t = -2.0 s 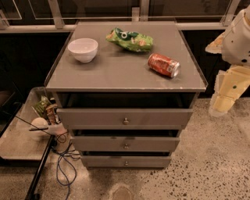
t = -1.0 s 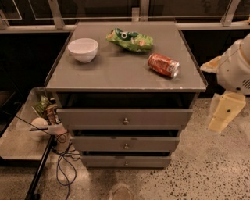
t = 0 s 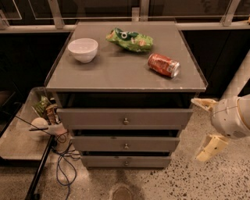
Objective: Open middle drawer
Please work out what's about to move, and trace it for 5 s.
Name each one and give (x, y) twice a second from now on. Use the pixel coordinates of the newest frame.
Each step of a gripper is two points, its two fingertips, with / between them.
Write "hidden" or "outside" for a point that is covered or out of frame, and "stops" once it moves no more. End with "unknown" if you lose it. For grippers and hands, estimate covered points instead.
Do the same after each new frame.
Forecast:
robot gripper: (191, 100)/(198, 160) (189, 101)/(195, 159) (181, 105)/(185, 158) (175, 111)/(177, 160) (171, 120)/(173, 168) (166, 128)/(169, 173) (160, 133)/(164, 175) (160, 133)/(162, 173) (161, 133)/(162, 171) (162, 133)/(160, 170) (162, 134)/(159, 168)

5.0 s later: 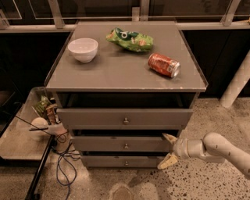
robot gripper: (162, 134)/(159, 168) (161, 133)/(157, 168) (158, 132)/(154, 166) (157, 130)/(151, 163) (157, 130)/(150, 163) (154, 132)/(149, 155) (152, 135)/(150, 145) (152, 136)/(150, 145) (152, 136)/(150, 145) (152, 136)/(150, 145) (152, 139)/(150, 145)

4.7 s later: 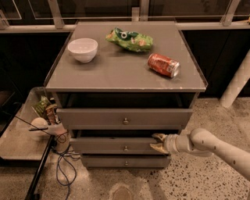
robot gripper: (152, 136)/(150, 145) (151, 141)/(151, 145) (155, 158)/(155, 161) (158, 170)/(158, 174) (152, 162)/(152, 165) (149, 142)/(146, 167) (153, 134)/(149, 177) (152, 132)/(146, 173) (152, 131)/(146, 169) (152, 131)/(145, 166) (150, 133)/(144, 161)

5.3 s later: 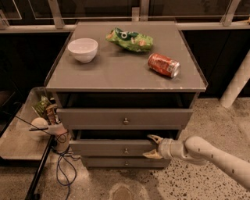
robot gripper: (148, 136)/(143, 155) (146, 139)/(144, 149) (146, 139)/(144, 150) (148, 146)/(147, 155) (149, 149)/(148, 157) (150, 150)/(148, 157) (150, 150)/(148, 157) (152, 144)/(148, 165) (158, 136)/(151, 174) (153, 143)/(149, 165) (151, 146)/(149, 156)

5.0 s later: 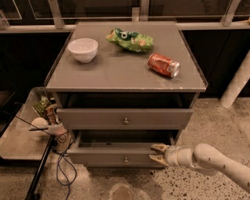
robot gripper: (151, 146)/(149, 156) (151, 147)/(149, 157) (151, 148)/(150, 157) (153, 151)/(152, 158) (153, 152)/(152, 159) (153, 152)/(152, 159) (153, 152)/(152, 159) (156, 148)/(152, 173) (163, 141)/(155, 181) (159, 146)/(153, 172) (156, 151)/(154, 161)

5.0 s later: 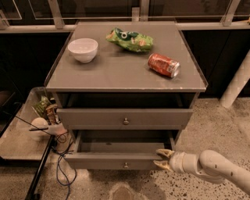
gray drawer with metal knob: (125, 152) (125, 152) (125, 152) (125, 154) (125, 154) (125, 154) (125, 154) (125, 155) (125, 155) (125, 155) (125, 157)
robot gripper: (156, 151)/(154, 161) (156, 152)/(154, 162) (157, 152)/(154, 163) (157, 154)/(155, 165) (158, 155)/(155, 166) (158, 156)/(155, 167) (158, 156)/(155, 167) (159, 155)/(155, 172) (162, 150)/(157, 185) (164, 150)/(157, 183) (161, 157)/(155, 174)

